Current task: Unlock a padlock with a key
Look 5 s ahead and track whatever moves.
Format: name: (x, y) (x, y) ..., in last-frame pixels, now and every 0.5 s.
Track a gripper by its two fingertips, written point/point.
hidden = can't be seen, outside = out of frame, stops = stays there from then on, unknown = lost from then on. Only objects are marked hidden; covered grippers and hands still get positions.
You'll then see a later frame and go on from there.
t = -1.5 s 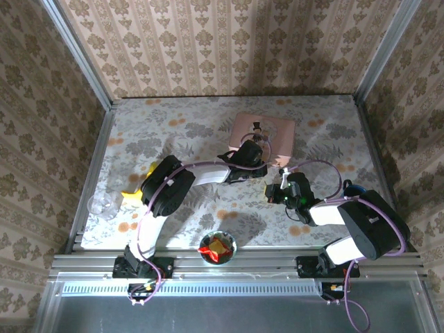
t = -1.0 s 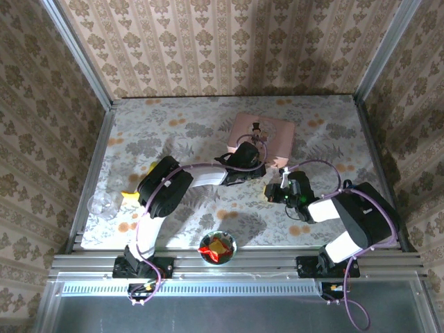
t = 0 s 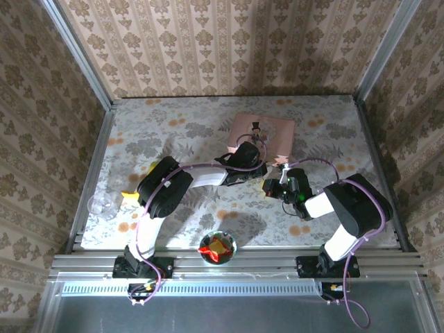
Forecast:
brass padlock with key: (264, 180) (264, 177) (264, 174) (264, 171) (266, 170) (268, 173) (270, 176) (269, 174) (268, 172) (267, 170) (266, 167)
robot's left gripper: (262, 169)/(267, 168) (263, 168)/(268, 167) (264, 167)/(269, 166) (265, 162)/(270, 160) (268, 162)/(272, 160) (268, 163)/(272, 160) (268, 162)/(273, 160) (269, 162)/(273, 160) (267, 163)/(276, 158) (260, 161)/(273, 155) (260, 155)/(270, 150)
robot's right gripper: (264, 182)/(264, 182) (263, 180)/(263, 180) (264, 176)/(264, 176) (264, 169)/(264, 169) (267, 168)/(270, 169) (270, 171)/(276, 172) (274, 176)/(277, 176) (267, 170)/(271, 171) stops

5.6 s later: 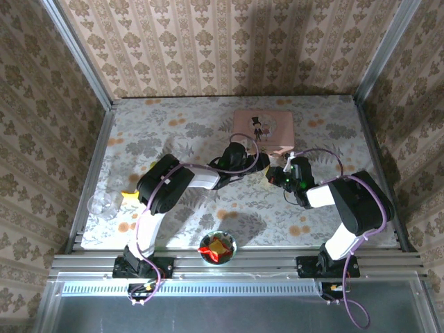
robot's left gripper: (262, 161)/(271, 158) (265, 161)/(272, 158) (268, 160)/(272, 159) (271, 159)/(272, 158) (269, 160)/(270, 159) (265, 161)/(266, 161) (266, 161)/(267, 161) (266, 161)/(266, 161) (264, 159)/(264, 158) (262, 157)/(262, 156) (261, 156)/(261, 155)
robot's right gripper: (267, 170)/(267, 170) (267, 170)/(267, 170) (267, 169)/(267, 169) (269, 168)/(272, 170) (277, 166)/(281, 167) (271, 169)/(275, 169) (263, 172)/(269, 171) (264, 171)/(271, 170) (263, 168)/(268, 167) (261, 165)/(266, 164) (263, 165)/(263, 164)

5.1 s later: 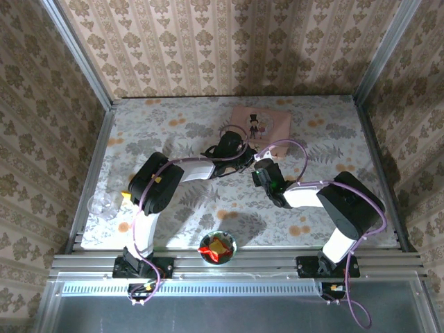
pink tin box: (260, 130) (261, 132) (262, 134) (265, 137) (267, 139) (267, 135) stops
brass padlock with key: hidden hidden (263, 166) (267, 170) (270, 173) (271, 166) (273, 164) (273, 164) (273, 163) (271, 162) (268, 161)
robot's left gripper: (261, 156)/(261, 156) (262, 158)/(262, 157) (264, 162)/(265, 162) (268, 169)/(269, 169) (256, 172)/(270, 171) (237, 161)/(257, 160) (221, 157)/(241, 155) (218, 157)/(239, 155) (223, 140)/(246, 142) (227, 135)/(249, 139) (227, 134)/(249, 138)
robot's right gripper: (263, 165)/(263, 164) (264, 166)/(264, 166) (264, 171)/(264, 171) (268, 179)/(268, 179) (271, 177)/(271, 177) (270, 171)/(274, 173) (275, 169)/(282, 171) (279, 162)/(287, 165) (274, 152)/(280, 153) (272, 151)/(278, 152) (274, 161)/(281, 163)

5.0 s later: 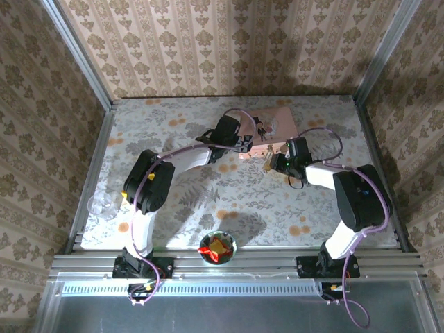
brass padlock with key: (268, 161) (266, 162) hidden hidden hidden hidden hidden hidden hidden (277, 153) (279, 151)
robot's left gripper: (227, 134)/(249, 138) (227, 135)/(249, 138) (227, 135)/(249, 138) (227, 135)/(249, 138) (227, 136)/(249, 138) (227, 138)/(249, 139) (228, 140)/(250, 141) (231, 142)/(253, 143) (234, 144)/(255, 145) (235, 145)/(256, 145) (232, 155)/(252, 156)
robot's right gripper: (274, 161)/(281, 163) (261, 164)/(277, 167) (261, 166)/(276, 167) (266, 165)/(276, 166) (269, 164)/(272, 165) (270, 164)/(273, 165) (272, 164)/(274, 164) (277, 162)/(278, 163) (279, 160)/(279, 160) (278, 155)/(278, 155) (279, 146)/(279, 146)

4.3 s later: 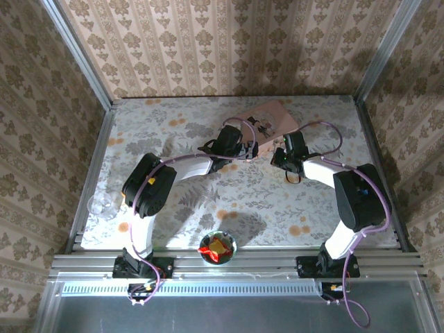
pink tin box: (267, 130) (268, 129) (268, 127) (268, 126) (268, 133) (268, 138) stops
brass padlock with key: (276, 154) (278, 152) (280, 149) (281, 147) (282, 156) (282, 162) (282, 162) (282, 161) (283, 156) (284, 154) (287, 151)
robot's left gripper: (234, 144)/(255, 145) (234, 150)/(255, 150) (231, 153)/(252, 154) (231, 128)/(254, 131) (227, 135)/(250, 140) (228, 141)/(250, 146) (227, 146)/(250, 150) stops
robot's right gripper: (278, 157)/(278, 157) (278, 149)/(278, 149) (279, 146)/(279, 146) (280, 149)/(280, 149) (281, 162)/(281, 162) (282, 164)/(282, 164) (281, 163)/(281, 163) (282, 162)/(282, 162) (284, 154)/(284, 154) (287, 153)/(287, 153) (293, 149)/(293, 149)

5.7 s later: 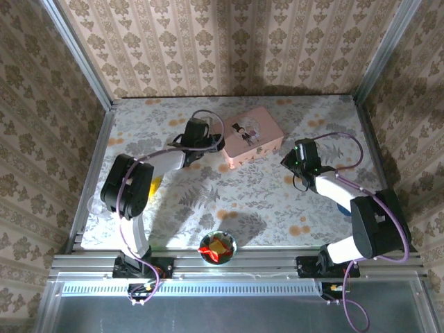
brass padlock with key: (287, 159) (277, 171) (267, 175) (264, 180) (270, 182) stops
robot's left gripper: (212, 139)/(222, 138) (210, 127)/(219, 125) (212, 121)/(224, 117) (189, 125)/(208, 119) (162, 142)/(183, 136) (146, 151)/(169, 148) (128, 150)/(153, 147) (131, 153)/(154, 152) (137, 155)/(160, 156) stops
robot's right gripper: (290, 157)/(290, 157) (278, 171)/(278, 171) (267, 177)/(267, 177) (265, 184)/(266, 184) (273, 180)/(282, 182) (284, 161)/(309, 164) (301, 154)/(327, 157) (308, 149)/(333, 152) (299, 155)/(323, 156) (296, 154)/(319, 154) (296, 154)/(319, 154)

